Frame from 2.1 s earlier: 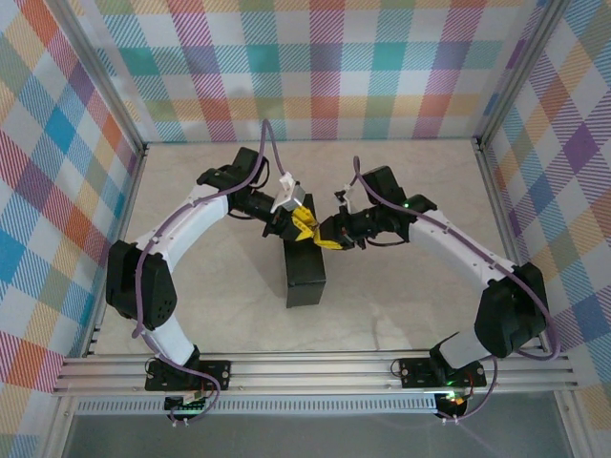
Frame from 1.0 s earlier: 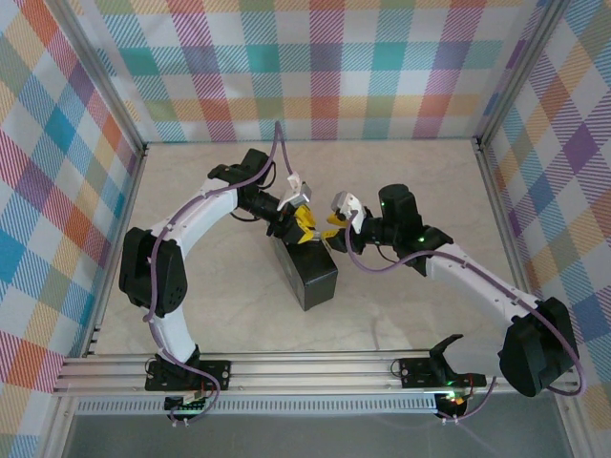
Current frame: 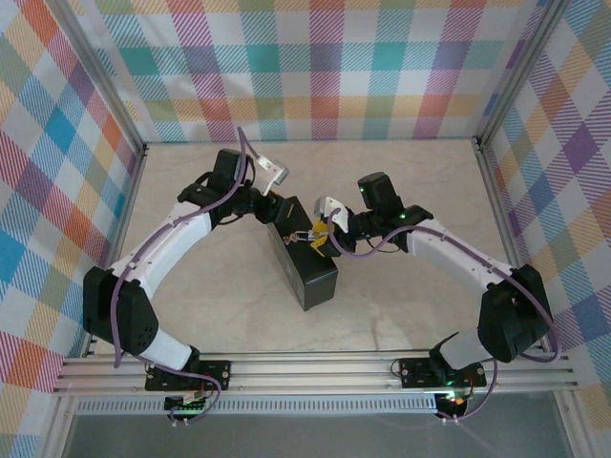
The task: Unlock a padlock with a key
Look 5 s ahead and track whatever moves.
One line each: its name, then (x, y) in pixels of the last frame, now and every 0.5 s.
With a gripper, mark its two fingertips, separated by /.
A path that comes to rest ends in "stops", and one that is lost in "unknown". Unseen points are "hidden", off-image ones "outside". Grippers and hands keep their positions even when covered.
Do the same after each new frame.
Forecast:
black tin box with Starry Night lid: (303, 253) (303, 253) (303, 253) (303, 254) (304, 256) (303, 255) (303, 250) (307, 244) (307, 242) (303, 237) (296, 233)
small metal padlock: (306, 236) (305, 233) (306, 232) (306, 234) (305, 237) (304, 237) (305, 229) (307, 225) (307, 223) (300, 219) (292, 216)
bunch of silver keys: (322, 239) (321, 236) (322, 235) (321, 237) (320, 239) (320, 239) (321, 235) (320, 232) (318, 232) (311, 229) (302, 227)
robot's left gripper: (280, 197)/(290, 205) (262, 200)/(274, 205) (261, 204)/(273, 209) (261, 206)/(272, 210) (261, 206)/(272, 211) (264, 206)/(275, 210) (265, 206)/(276, 211) (270, 209)/(280, 213) (274, 191)/(285, 194) (273, 186)/(284, 188) (269, 186)/(279, 187)
robot's right gripper: (313, 244)/(315, 229) (311, 241)/(313, 225) (313, 238)/(315, 220) (313, 238)/(314, 220) (313, 239)/(313, 231) (312, 234)/(314, 231) (311, 222)/(314, 225) (313, 216)/(317, 220) (310, 216)/(314, 221) (301, 215)/(306, 218) (292, 217)/(297, 217)

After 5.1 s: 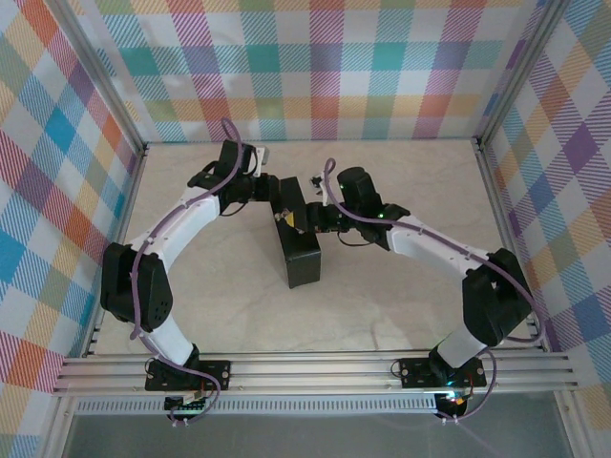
black tin box with Starry Night lid: (295, 232) (291, 232) (290, 233) (283, 223) (291, 216) (297, 216) (297, 216) (297, 216) (298, 215) (305, 212) (311, 209)
small metal padlock: (290, 216) (286, 217) (284, 219) (280, 207) (287, 198) (294, 201) (293, 201) (293, 201) (294, 201) (299, 197) (304, 193)
bunch of silver keys: (301, 227) (296, 228) (294, 230) (285, 222) (294, 211) (301, 211) (300, 213) (300, 213) (301, 212) (305, 209) (309, 207)
robot's right gripper: (290, 218)/(295, 218) (287, 222)/(291, 220) (286, 223)/(291, 221) (279, 210)/(285, 210) (290, 193)/(298, 196) (306, 194)/(318, 195) (295, 199)/(313, 191) (293, 205)/(310, 195) (297, 206)/(312, 196) (302, 201)/(309, 198) (304, 193)/(310, 194)

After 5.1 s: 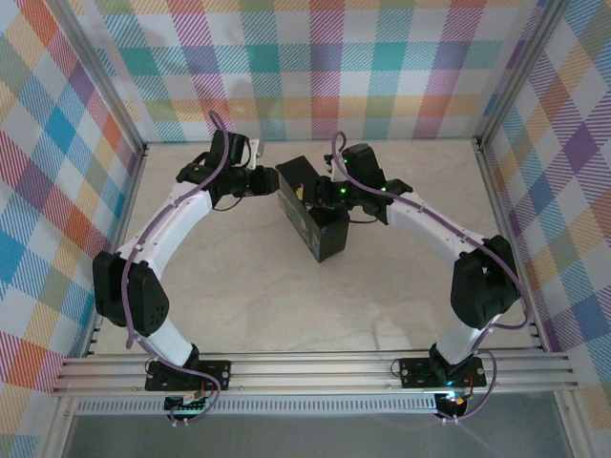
black tin box with Starry Night lid: (312, 208) (312, 208) (312, 208) (312, 208) (311, 213) (311, 218) (310, 222) stops
small metal padlock: (305, 193) (307, 192) (309, 191) (310, 190) (310, 195) (309, 200) (308, 204) stops
bunch of silver keys: (310, 206) (314, 204) (317, 201) (321, 198) (320, 207) (320, 215) (320, 222) (321, 222) (322, 222) stops
robot's left gripper: (265, 181)/(276, 181) (270, 163)/(282, 162) (271, 148)/(284, 148) (277, 154)/(287, 155) (285, 155)/(291, 156) (292, 162)/(296, 163) (293, 166)/(296, 167) stops
robot's right gripper: (303, 193)/(308, 195) (307, 191)/(314, 193) (317, 191)/(323, 190) (315, 190)/(320, 189) (312, 188)/(318, 188) (305, 179)/(314, 179) (319, 178)/(330, 177) (306, 197)/(324, 187) (308, 208)/(324, 197) (310, 207)/(320, 201) (316, 203)/(323, 201)

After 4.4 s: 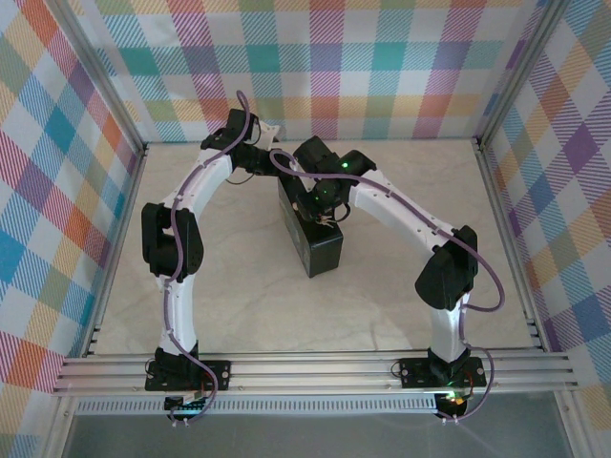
small metal padlock: (308, 206) (309, 205) (309, 206) (309, 206) (310, 206) (312, 205) (315, 204) (315, 200) (324, 187) (378, 205) (396, 234)
bunch of silver keys: (324, 221) (325, 219) (326, 219) (327, 219) (327, 219) (328, 219) (330, 219) (324, 213) (329, 202) (380, 217) (395, 249)
robot's left gripper: (292, 168)/(295, 168) (291, 169)/(294, 169) (290, 169)/(293, 170) (289, 170)/(293, 170) (289, 170)/(292, 171) (289, 170)/(292, 171) (288, 172)/(292, 172) (290, 174)/(293, 174) (288, 174)/(293, 175) (278, 162)/(286, 163) (269, 162)/(278, 163)
robot's right gripper: (310, 207)/(321, 200) (314, 204)/(322, 201) (314, 203)/(328, 200) (308, 207)/(323, 198) (311, 208)/(326, 198) (312, 210)/(321, 204) (317, 207)/(324, 206) (314, 198)/(319, 198) (319, 189)/(324, 190) (381, 194)/(388, 198) (397, 233)/(412, 240)

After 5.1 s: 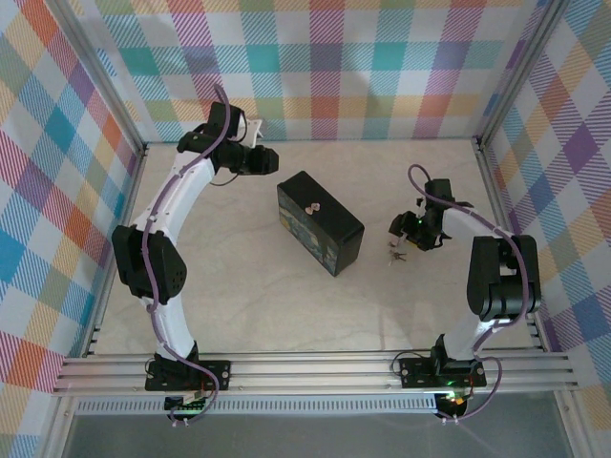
black tin box with Starry Night lid: (320, 223) (320, 223) (319, 224) (317, 225) (311, 226) (304, 228) (305, 224) stops
robot's left gripper: (268, 164)/(278, 164) (262, 172)/(272, 173) (259, 175)/(268, 175) (259, 175)/(268, 175) (258, 174)/(267, 174) (255, 172)/(264, 173) (261, 197)/(269, 197) (277, 209)/(285, 209) (280, 206)/(287, 207) (282, 201)/(290, 202) (280, 200)/(289, 201)
robot's right gripper: (397, 232)/(413, 240) (355, 209)/(379, 204) (328, 221)/(351, 207) (320, 231)/(342, 212) (321, 234)/(341, 219) (315, 226)/(332, 227) (316, 221)/(332, 228) (318, 226)/(337, 232) (325, 224)/(347, 228) (336, 209)/(356, 219) (343, 211)/(365, 217)

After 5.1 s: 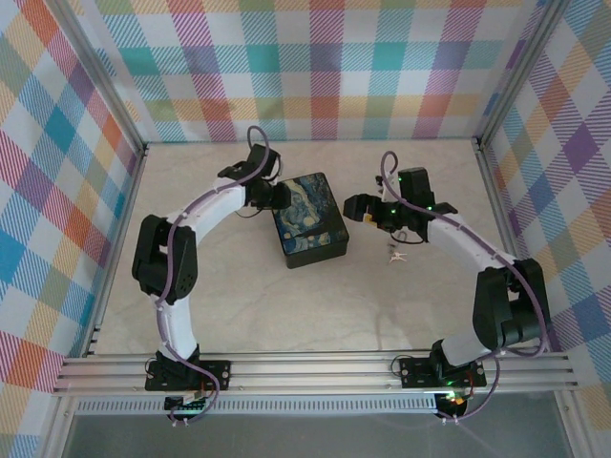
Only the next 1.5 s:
robot's left gripper: (277, 199)/(286, 199) (201, 201)/(234, 196) (185, 235)/(218, 231) (193, 226)/(225, 224)
robot's right gripper: (346, 210)/(369, 216) (409, 212)/(441, 219) (415, 224)/(446, 229) (408, 221)/(440, 222)

